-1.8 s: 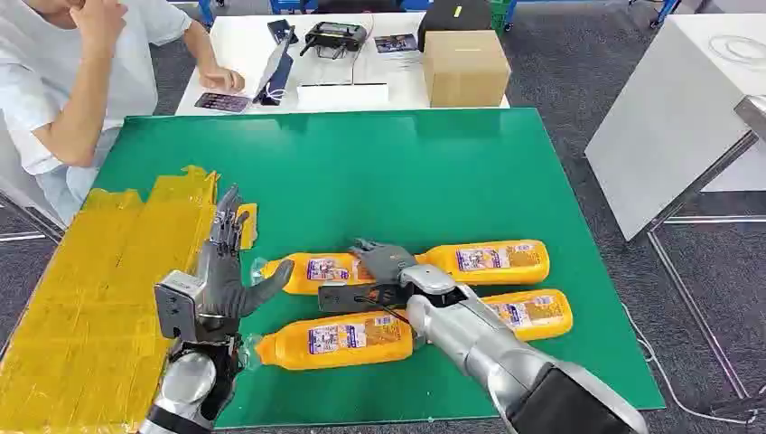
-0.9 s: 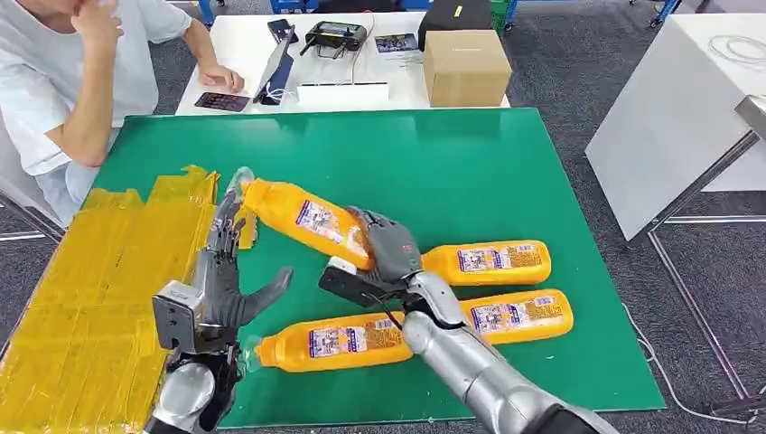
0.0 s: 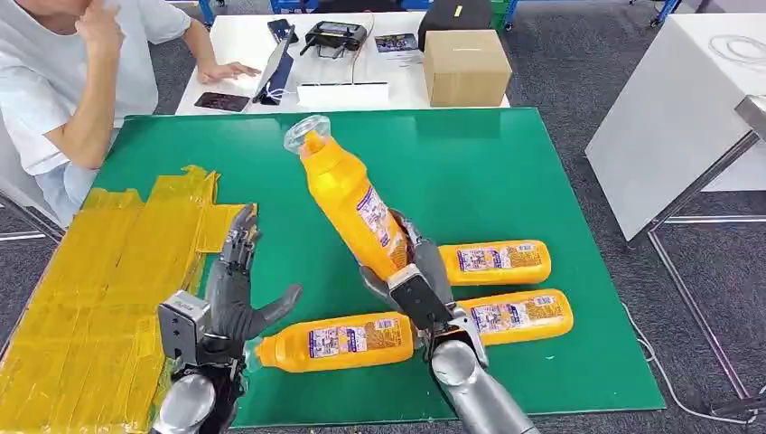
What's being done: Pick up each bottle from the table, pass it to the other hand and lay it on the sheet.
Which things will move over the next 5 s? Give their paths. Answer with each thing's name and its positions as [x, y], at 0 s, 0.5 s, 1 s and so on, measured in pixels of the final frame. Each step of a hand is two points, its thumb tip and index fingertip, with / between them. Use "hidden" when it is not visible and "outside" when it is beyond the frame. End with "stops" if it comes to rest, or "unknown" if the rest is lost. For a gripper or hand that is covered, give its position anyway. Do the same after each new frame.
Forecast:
orange detergent bottle: [354, 206] [329, 227] [301, 251] [285, 262] [278, 265] [260, 259] [226, 235] [210, 208] [197, 208] [181, 222] [187, 231]
left robot hand: [298, 288]/[259, 230] [300, 283]/[268, 226] [300, 281]/[280, 211] [297, 275]/[291, 214] [294, 271]/[294, 227] [285, 262]/[276, 226] [259, 249]/[249, 200] [242, 241]/[245, 176] [239, 233]/[239, 181] [226, 240]/[218, 194] [234, 241]/[220, 198]
right robot hand: [361, 270]/[389, 211] [346, 288]/[367, 225] [329, 309]/[342, 242] [318, 317]/[327, 250] [311, 319]/[321, 252] [310, 323]/[324, 247] [326, 317]/[366, 225] [352, 302]/[423, 200] [350, 300]/[428, 191] [341, 299]/[415, 184] [334, 301]/[402, 185]
human hand on the right: [223, 79]/[260, 73] [223, 81]/[260, 74] [221, 82]/[254, 75] [222, 83]/[248, 79] [224, 84]/[250, 85] [227, 85]/[256, 85] [230, 83]/[257, 83] [227, 82]/[253, 86] [227, 82]/[251, 86] [230, 84]/[259, 84] [230, 84]/[260, 84]

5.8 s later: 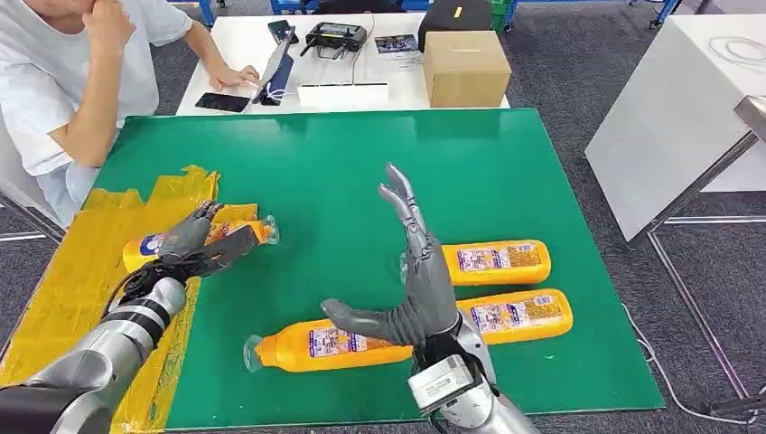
left robot hand: [245, 243]/[223, 205] [252, 245]/[239, 202] [259, 247]/[256, 199] [266, 249]/[273, 197] [277, 261]/[273, 187] [280, 274]/[256, 189] [274, 287]/[240, 210] [278, 291]/[243, 216] stops
right robot hand: [323, 305]/[381, 188] [324, 306]/[380, 191] [326, 307]/[379, 194] [327, 308]/[378, 197] [324, 319]/[354, 216] [343, 340]/[343, 252] [375, 372]/[353, 297] [382, 384]/[354, 313] [376, 376]/[350, 306] [373, 370]/[347, 302] [377, 370]/[351, 305]
human hand on the right: [231, 84]/[261, 85] [230, 84]/[260, 83] [229, 84]/[259, 81] [229, 84]/[257, 79] [234, 86]/[267, 66] [233, 82]/[263, 70] [232, 82]/[260, 76] [232, 82]/[264, 74] [231, 82]/[264, 70] [230, 82]/[264, 69] [229, 83]/[263, 78]

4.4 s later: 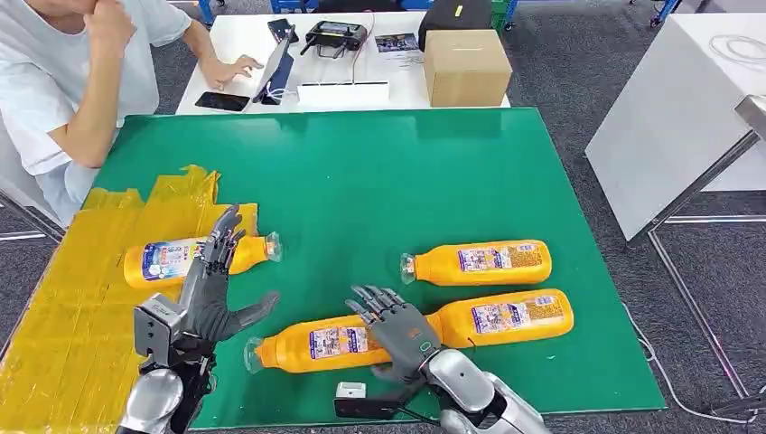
orange detergent bottle: [199, 258] [199, 258] [199, 258] [199, 258] [199, 258] [191, 266] [213, 196] [235, 127] [239, 113] stops
orange detergent bottle: [334, 343] [334, 340] [333, 323] [334, 323] [334, 323] [327, 314] [338, 286] [348, 259] [344, 247] [308, 261] [292, 268]
left robot hand: [278, 295]/[242, 217] [276, 294]/[242, 216] [279, 296]/[244, 216] [283, 297]/[248, 217] [284, 297]/[249, 217] [279, 306]/[244, 222] [271, 296]/[239, 223] [263, 286]/[233, 224] [278, 290]/[259, 228] [288, 287]/[273, 214] [288, 282]/[277, 215]
right robot hand: [372, 369]/[346, 301] [377, 374]/[351, 307] [375, 351]/[354, 296] [372, 350]/[353, 294] [372, 350]/[353, 294] [365, 355]/[354, 291] [367, 334]/[370, 271] [368, 312]/[386, 250] [361, 303]/[383, 241] [335, 317]/[349, 253] [320, 326]/[331, 260]
human hand on the left: [84, 17]/[114, 1] [84, 17]/[114, 1] [127, 17]/[148, 12] [243, 90]/[261, 84] [243, 90]/[262, 84] [183, 241]/[176, 281] [204, 176]/[212, 192] [226, 111]/[248, 104] [232, 96]/[257, 84] [232, 98]/[253, 92] [232, 98]/[251, 94]
human hand on the right: [230, 82]/[263, 67] [230, 83]/[267, 77] [225, 84]/[247, 85] [219, 92]/[243, 86] [219, 92]/[243, 86] [220, 90]/[241, 92] [215, 89]/[236, 90] [209, 88]/[232, 87] [208, 88]/[231, 86] [208, 88]/[231, 86] [201, 96]/[221, 94]

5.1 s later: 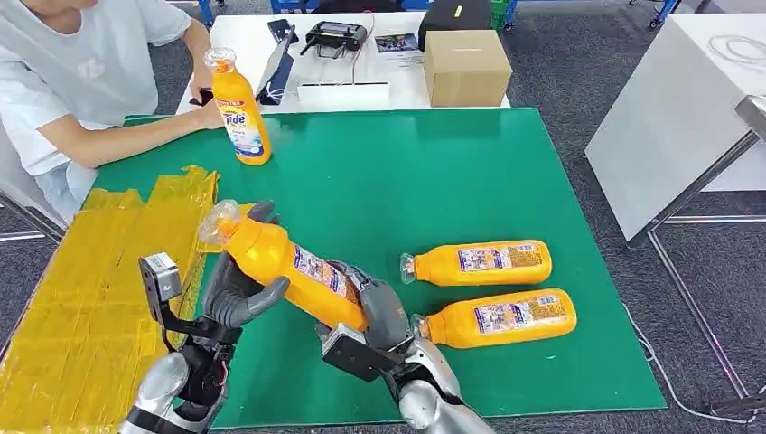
human hand on the right: [199, 98]/[219, 96] [195, 98]/[217, 94] [203, 97]/[220, 94] [203, 97]/[220, 94] [204, 92]/[222, 90] [207, 82]/[227, 83] [214, 78]/[232, 80] [215, 77]/[233, 79] [213, 82]/[233, 82] stops

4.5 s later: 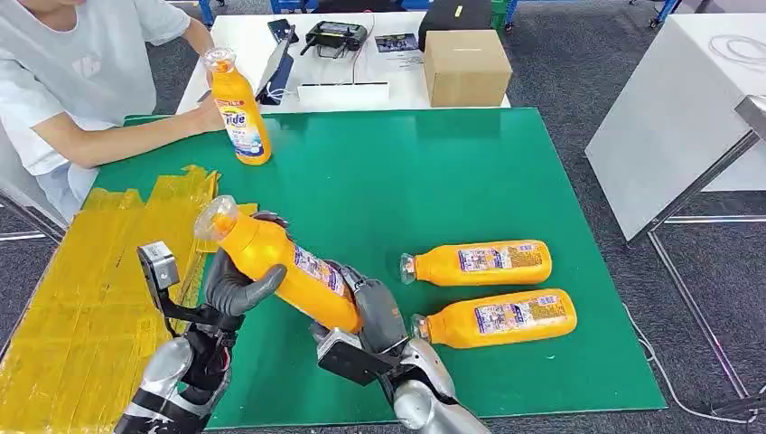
orange detergent bottle: [284, 269] [283, 269] [281, 270] [280, 270] [280, 270] [275, 263] [225, 224] [208, 205] [196, 213] [177, 233] [169, 243]
left robot hand: [284, 269]/[286, 223] [285, 271]/[287, 217] [287, 274]/[287, 211] [286, 275]/[288, 234] [286, 272]/[288, 234] [287, 263]/[275, 219] [256, 227]/[220, 188] [246, 217]/[218, 171] [236, 231]/[229, 184] [221, 253]/[225, 213] [213, 265]/[220, 222]
right robot hand: [311, 326]/[324, 260] [310, 327]/[323, 261] [309, 327]/[322, 261] [308, 327]/[321, 263] [308, 326]/[321, 260] [303, 327]/[327, 241] [332, 311]/[384, 219] [351, 305]/[422, 209] [356, 299]/[435, 199] [356, 292]/[439, 189] [352, 290]/[433, 184]

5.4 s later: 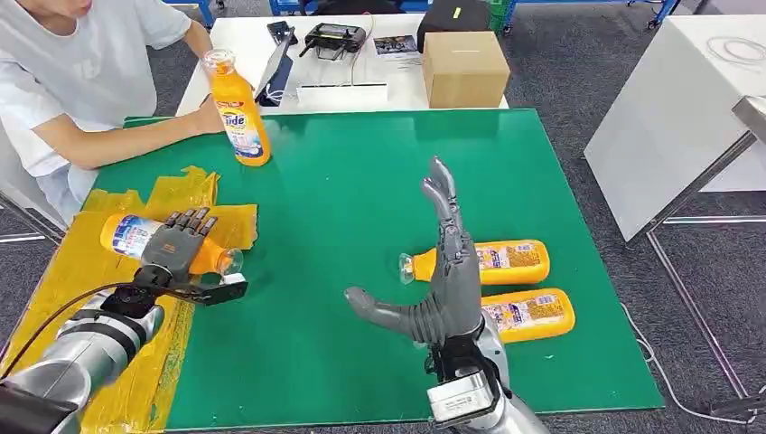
orange detergent bottle: [169, 245] [173, 244] [194, 246] [199, 265] [201, 260] [216, 240] [214, 156] [224, 136] stops
left robot hand: [209, 270]/[217, 218] [209, 269]/[213, 218] [226, 269]/[226, 212] [245, 263]/[240, 198] [259, 262]/[244, 190] [271, 289]/[240, 207] [271, 311]/[242, 225] [271, 313]/[244, 227] [275, 310]/[248, 228] [279, 309]/[254, 231] [285, 306]/[260, 232]
right robot hand: [346, 291]/[424, 182] [345, 291]/[420, 183] [343, 294]/[414, 187] [345, 296]/[415, 191] [346, 294]/[408, 194] [400, 280]/[416, 195] [474, 285]/[473, 213] [500, 286]/[501, 219] [503, 282]/[502, 219] [500, 277]/[495, 216] [500, 268]/[491, 217]
human hand on the left: [232, 98]/[254, 91] [232, 98]/[252, 93] [221, 93]/[238, 99] [192, 125]/[205, 141] [182, 184]/[172, 211] [198, 194]/[184, 239] [203, 155]/[233, 191] [213, 151]/[253, 182] [213, 158]/[246, 182] [212, 178]/[241, 192] [210, 187]/[226, 188]
human hand on the right: [215, 79]/[235, 82] [215, 79]/[235, 82] [217, 78]/[238, 80] [220, 78]/[246, 81] [221, 78]/[250, 83] [221, 78]/[251, 84] [221, 78]/[251, 84] [221, 78]/[248, 82] stops

